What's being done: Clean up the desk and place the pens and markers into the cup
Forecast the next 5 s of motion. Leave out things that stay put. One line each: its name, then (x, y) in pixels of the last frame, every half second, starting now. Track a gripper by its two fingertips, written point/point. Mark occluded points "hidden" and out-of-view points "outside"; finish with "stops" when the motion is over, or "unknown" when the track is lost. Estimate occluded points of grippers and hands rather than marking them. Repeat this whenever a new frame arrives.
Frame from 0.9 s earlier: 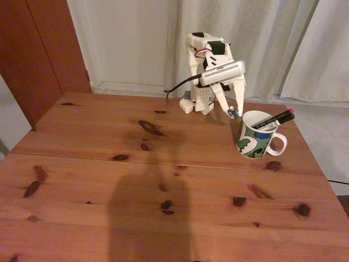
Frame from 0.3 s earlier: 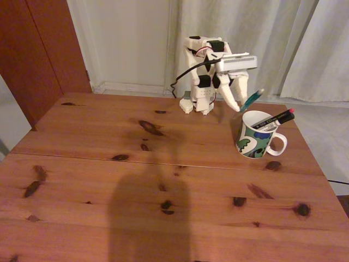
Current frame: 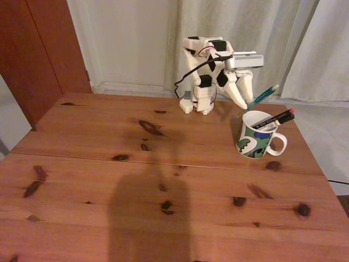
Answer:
teal pen: (256, 102) (271, 92) (275, 100) (273, 103) (269, 106) (266, 109) (266, 115) (268, 121) (269, 128) stops
black marker with pink end: (270, 121) (270, 121) (270, 121) (270, 121) (270, 121) (270, 121) (268, 123) (265, 126) (262, 129) stops
gripper: (253, 108)/(251, 109) (269, 99)/(267, 99) (271, 106)/(270, 107) (269, 109)/(268, 110) (268, 111)/(266, 111) (265, 112)/(264, 112) (261, 114)/(254, 117) (227, 111)/(227, 111) (208, 111)/(208, 111) (204, 115)/(204, 115) (200, 130)/(200, 130)

